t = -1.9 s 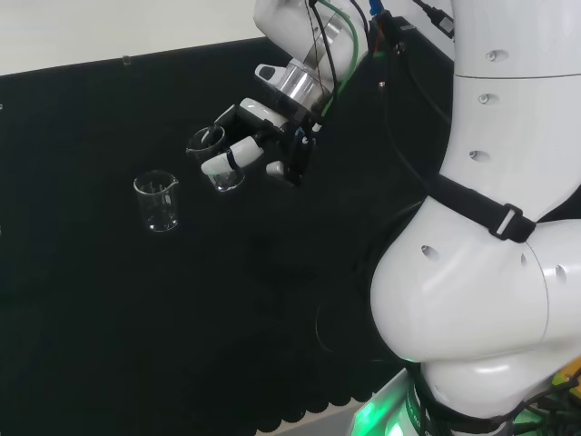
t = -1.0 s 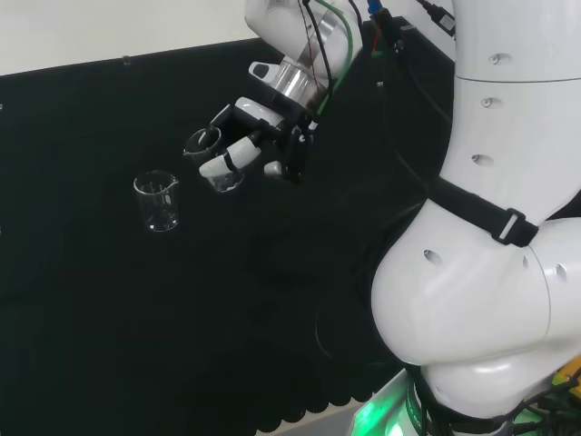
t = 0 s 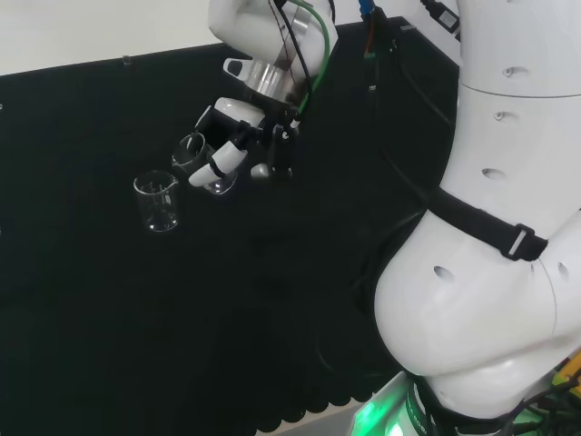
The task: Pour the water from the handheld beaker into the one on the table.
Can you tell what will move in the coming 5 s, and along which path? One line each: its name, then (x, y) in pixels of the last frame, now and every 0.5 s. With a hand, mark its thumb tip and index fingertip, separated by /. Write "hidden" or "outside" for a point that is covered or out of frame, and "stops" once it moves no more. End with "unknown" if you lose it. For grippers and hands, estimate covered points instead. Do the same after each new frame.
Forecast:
clear glass beaker: (205, 163) (199, 165) (194, 163) (193, 161) (192, 161) (191, 161) (190, 161) (189, 162) (186, 162) stops
five-fingered robot hand: (192, 181)/(188, 148) (185, 184)/(182, 151) (179, 183)/(177, 149) (178, 181)/(176, 146) (178, 182)/(175, 147) (177, 183)/(174, 148) (177, 184)/(173, 150) (176, 185)/(172, 151) stops

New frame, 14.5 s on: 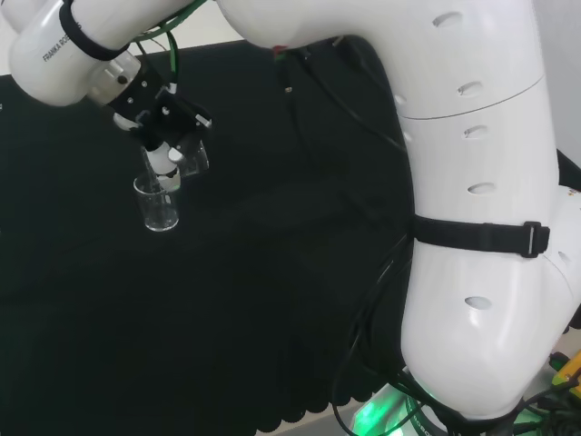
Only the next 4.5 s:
clear glass beaker: (175, 161) (174, 160) (173, 160) (172, 160) (172, 159) (173, 156) (175, 153) (176, 150) (175, 145) (175, 140)
five-fingered robot hand: (172, 189)/(158, 158) (172, 189)/(157, 158) (171, 189)/(156, 158) (171, 189)/(155, 158) (171, 188)/(156, 157) (171, 185)/(157, 153) (170, 181)/(158, 148) (169, 177)/(159, 143) (165, 170)/(157, 135) (163, 165)/(158, 129)

